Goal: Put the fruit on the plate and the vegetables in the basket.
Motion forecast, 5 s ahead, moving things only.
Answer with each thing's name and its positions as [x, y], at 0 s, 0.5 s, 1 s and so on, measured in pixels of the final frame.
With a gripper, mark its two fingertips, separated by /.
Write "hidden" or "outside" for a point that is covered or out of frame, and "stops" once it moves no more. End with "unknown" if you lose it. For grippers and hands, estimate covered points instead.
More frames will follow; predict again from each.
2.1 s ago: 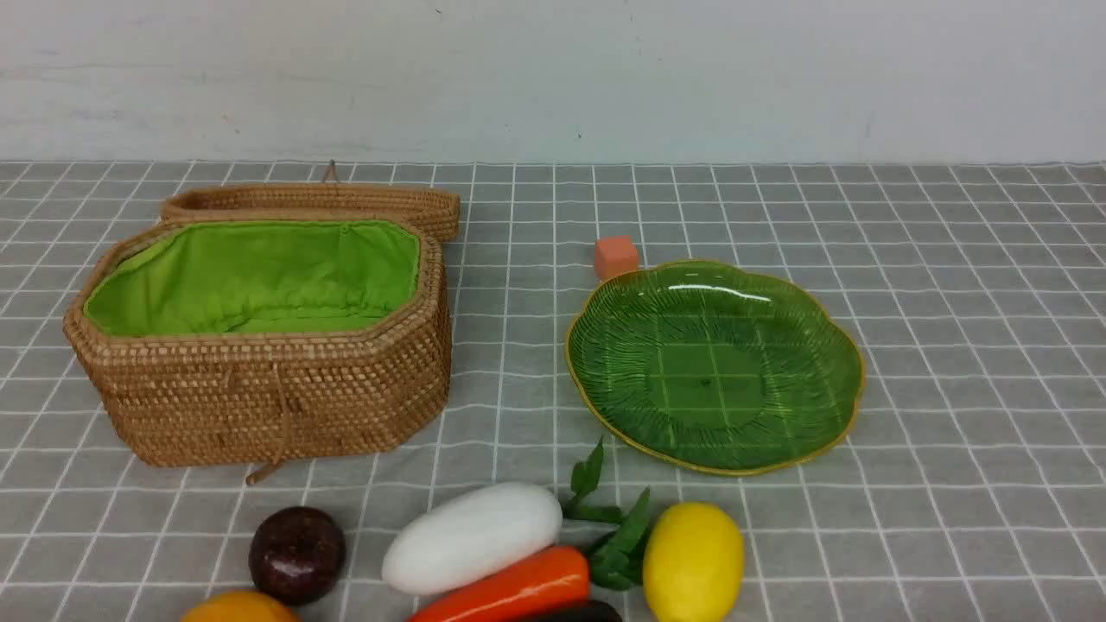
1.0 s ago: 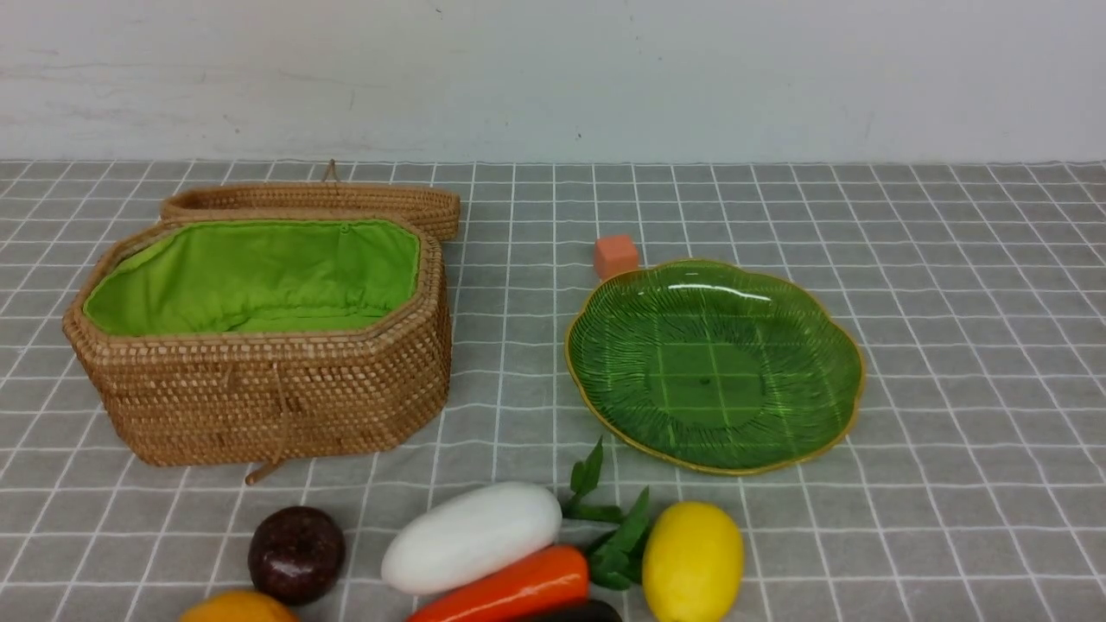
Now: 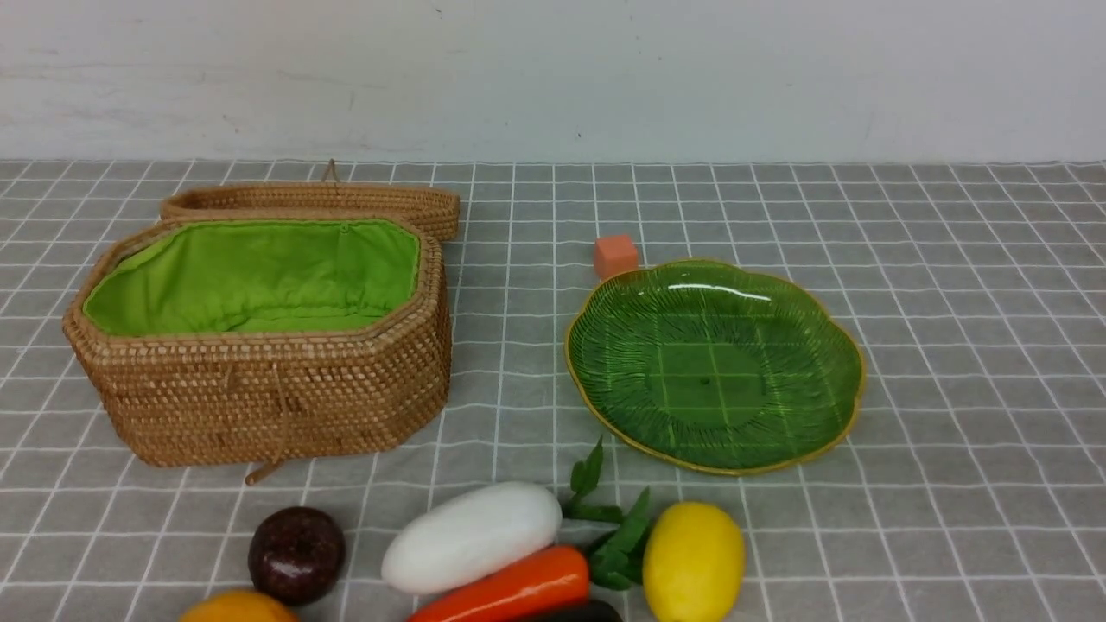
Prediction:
yellow lemon: [693, 563] [693, 563] [689, 561] [714, 474] [760, 331] [767, 349] [760, 354] [753, 351] [754, 352] [755, 352] hidden
orange carrot with leaves: [522, 584] [522, 584] [522, 584] [522, 584] [522, 584] [522, 584] [522, 584] [522, 584] [522, 584] [528, 589] [543, 602]
robot's right gripper: outside [774, 552]/[824, 538] [661, 533]/[751, 552] [663, 551]/[739, 558] [755, 259]/[820, 273] [727, 348]/[799, 348] [637, 373]/[670, 325] [472, 532]/[466, 467] [479, 543]/[472, 484] [475, 535]/[469, 476] [501, 582]/[491, 512]

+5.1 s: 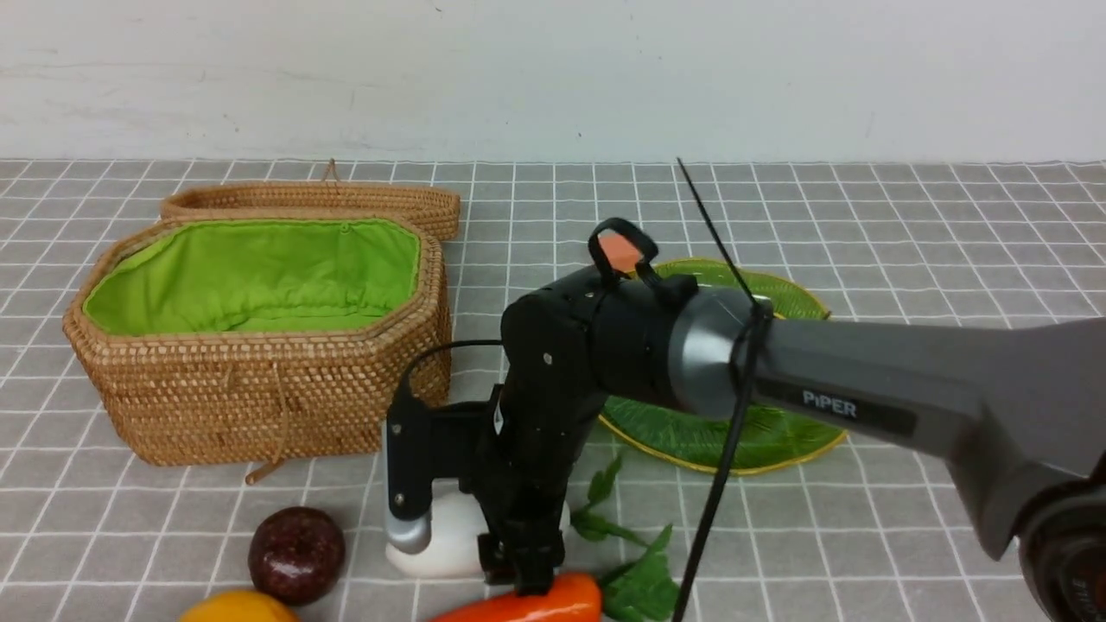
white radish: [479, 530] [268, 217] [242, 253] hidden hidden hidden hidden hidden hidden hidden hidden
orange carrot with leaves: [546, 605] [546, 605] [546, 605] [546, 605] [546, 605] [543, 606] [489, 529] [352, 315] [268, 218] [296, 301] [316, 316]
robot's right gripper: [499, 575]/[489, 505] [252, 275]/[286, 202] [273, 240]/[328, 190] [326, 305]/[367, 217] outside/[555, 524] outside/[537, 550] [544, 597]/[539, 541] [290, 187]/[326, 147] [261, 229]/[327, 167] [418, 354]/[444, 282] outside/[480, 598]

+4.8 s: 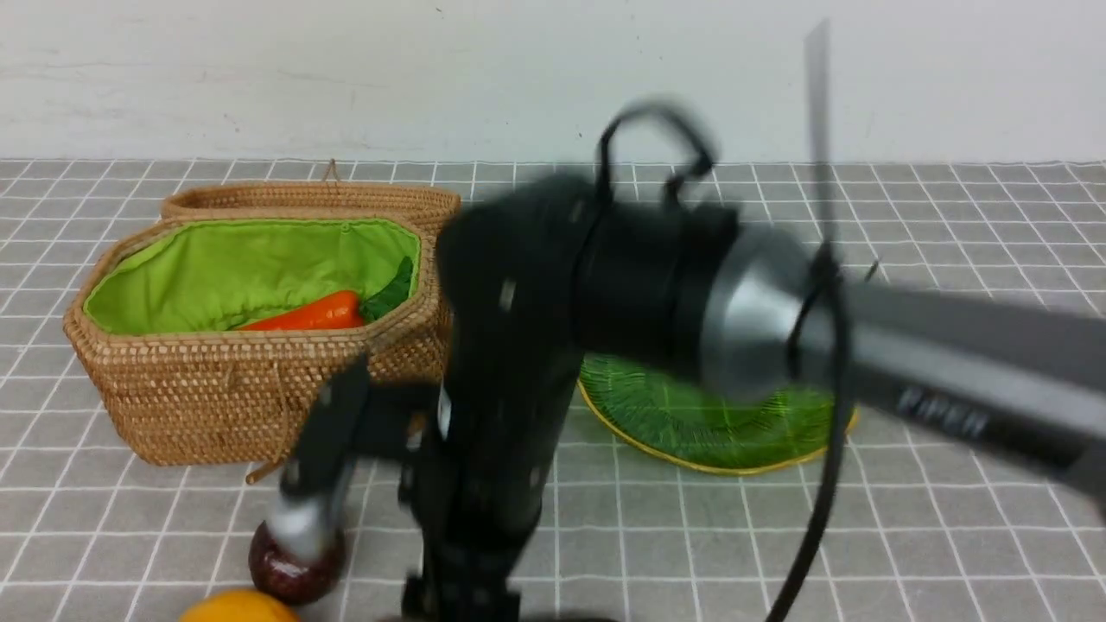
purple eggplant: [510, 620] [510, 619] [349, 194] [316, 270] [318, 308] stops
robot's right gripper: outside/[461, 544] outside [288, 183]/[325, 144] [276, 193]/[329, 164] [437, 210]/[466, 181] [922, 151]/[922, 151] outside outside outside outside outside

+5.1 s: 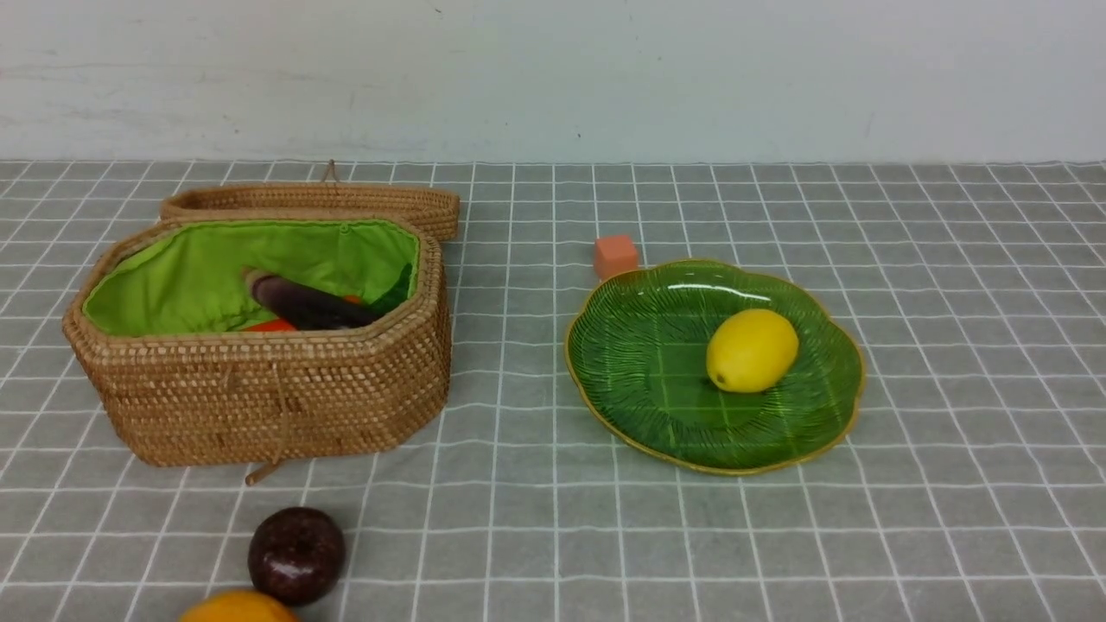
yellow lemon: [752, 351] [752, 351] [752, 351] [752, 351] [752, 351] [752, 351] [752, 351] [752, 351] [752, 351] [775, 351] [774, 348]
orange mango: [240, 619] [240, 619] [240, 619] [240, 619] hidden [207, 619] [320, 303] [656, 331] [657, 369] [651, 366] [643, 368]
robot's left gripper: outside outside/[23, 600] outside [109, 620]/[163, 583] outside outside [266, 294]/[359, 242] [648, 313]/[724, 301] [594, 305]/[684, 302] [253, 157]/[367, 140] [249, 545]/[346, 527]

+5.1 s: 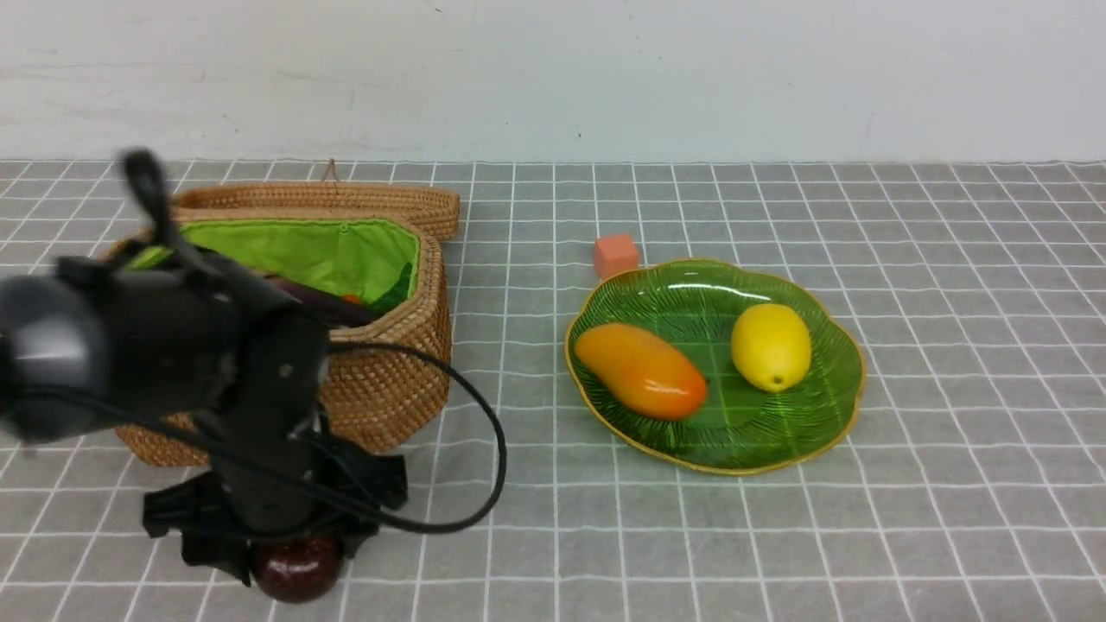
orange mango: [641, 370] [641, 370] [641, 370] [649, 361] [658, 350] [647, 355] stops
dark purple plum: [297, 555] [397, 455] [601, 394] [752, 386] [762, 413] [737, 418] stops
robot's left gripper: [257, 557]/[350, 541] [330, 489]/[418, 481] [620, 335]/[695, 324] [705, 375]/[789, 368] [679, 298]/[725, 303] [417, 155]/[417, 155] outside outside outside outside outside

